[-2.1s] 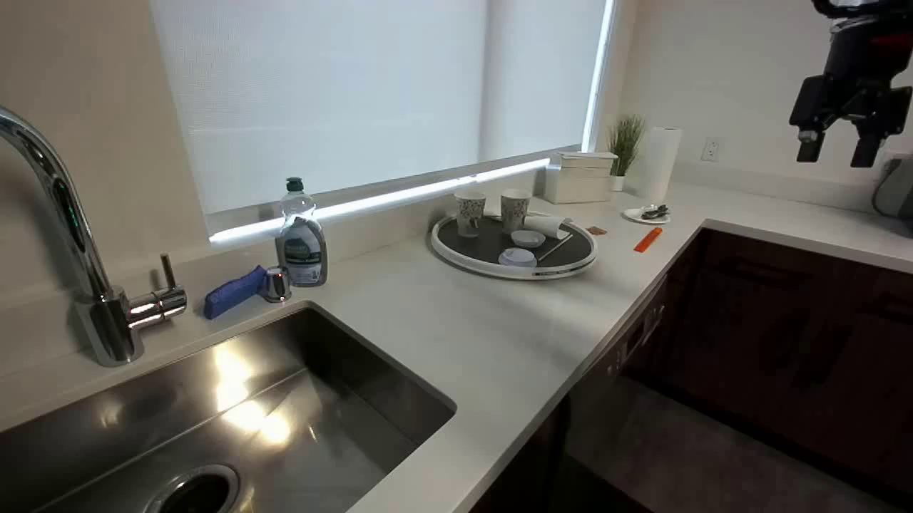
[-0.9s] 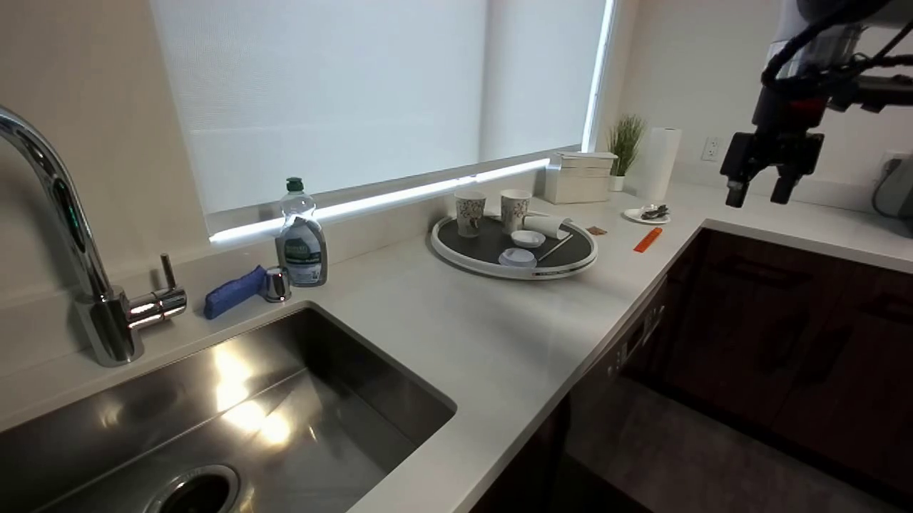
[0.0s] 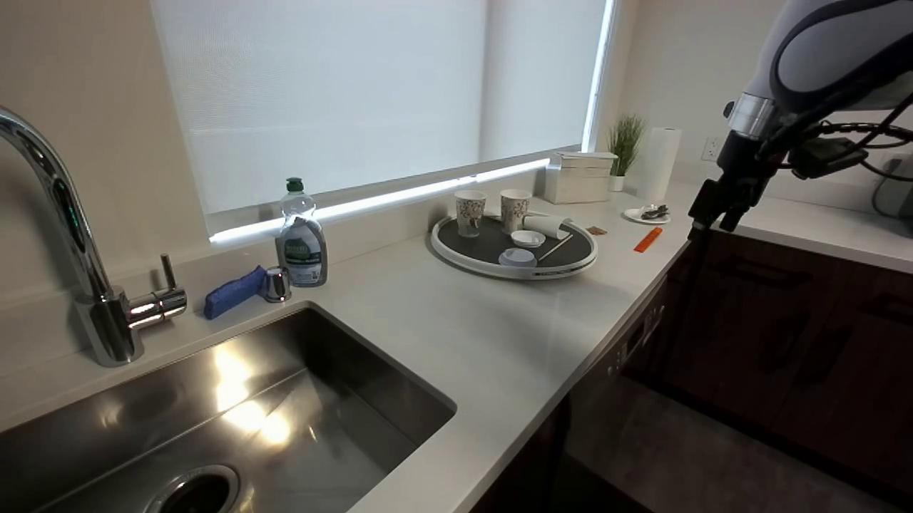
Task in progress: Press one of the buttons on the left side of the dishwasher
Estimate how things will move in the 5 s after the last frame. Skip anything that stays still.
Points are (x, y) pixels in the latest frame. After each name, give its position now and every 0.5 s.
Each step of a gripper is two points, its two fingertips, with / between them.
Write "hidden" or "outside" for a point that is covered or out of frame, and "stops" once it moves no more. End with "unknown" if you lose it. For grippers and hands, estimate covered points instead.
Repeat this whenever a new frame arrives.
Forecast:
gripper: (725, 230)/(696, 241) (709, 246)/(687, 261) (681, 274)/(670, 298) (663, 298)/(656, 322) (666, 298)/(657, 321) (679, 325)/(663, 342) (676, 338)/(659, 352) (661, 350)/(647, 362) (631, 354)/(627, 357) stops

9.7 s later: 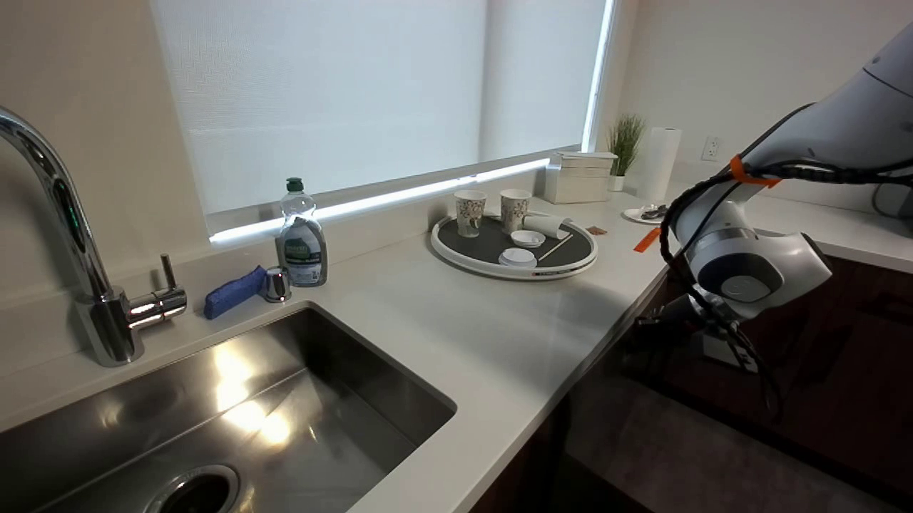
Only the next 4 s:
gripper: (627, 350)/(627, 350) (627, 350)/(627, 350) (628, 350)/(628, 350) (631, 356)/(631, 356) (642, 365)/(642, 365) (650, 365)/(648, 367) (664, 353)/(654, 369) (670, 337)/(657, 360) (670, 325)/(655, 347)

